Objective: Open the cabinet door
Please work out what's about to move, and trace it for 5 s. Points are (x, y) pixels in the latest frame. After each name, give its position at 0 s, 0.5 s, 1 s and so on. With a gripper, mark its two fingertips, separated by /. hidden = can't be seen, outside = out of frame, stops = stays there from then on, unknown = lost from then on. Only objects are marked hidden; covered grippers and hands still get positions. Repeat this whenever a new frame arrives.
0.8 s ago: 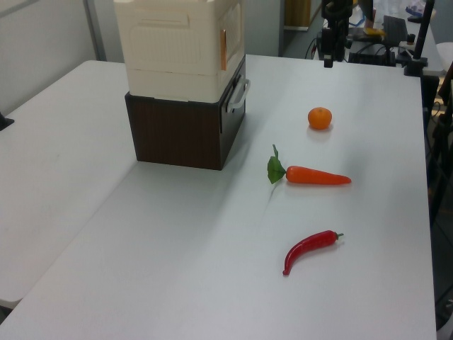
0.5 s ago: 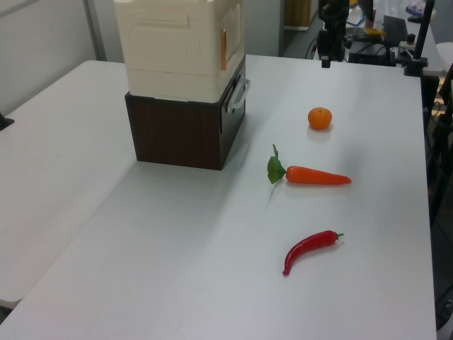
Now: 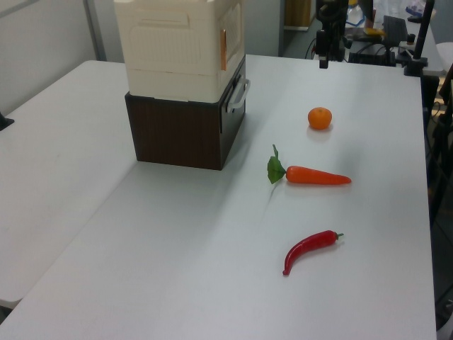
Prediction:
cream cabinet door: (231, 37) (231, 37) (231, 37) (231, 37) (231, 37) (231, 37) (231, 37) (231, 37) (237, 37) (258, 32) (276, 25)
gripper: (334, 55)/(324, 68) (329, 55)/(320, 68) (294, 43)/(284, 54) (257, 41)/(248, 50) (235, 50)/(230, 56) (227, 50)/(222, 55) (223, 52)/(222, 54) (223, 52)/(222, 53) (236, 52)/(235, 54) (276, 48)/(275, 50) (334, 34)/(328, 43)

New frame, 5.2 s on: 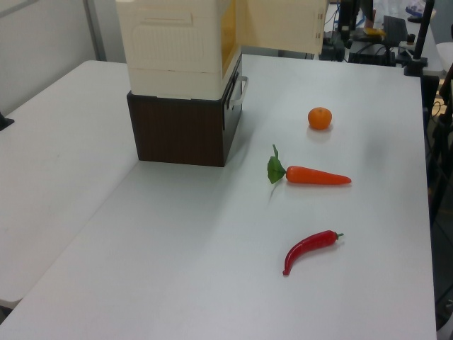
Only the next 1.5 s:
gripper: (351, 30)/(344, 40) (353, 28)/(342, 40) (337, 47)/(323, 60) (339, 42)/(327, 55)

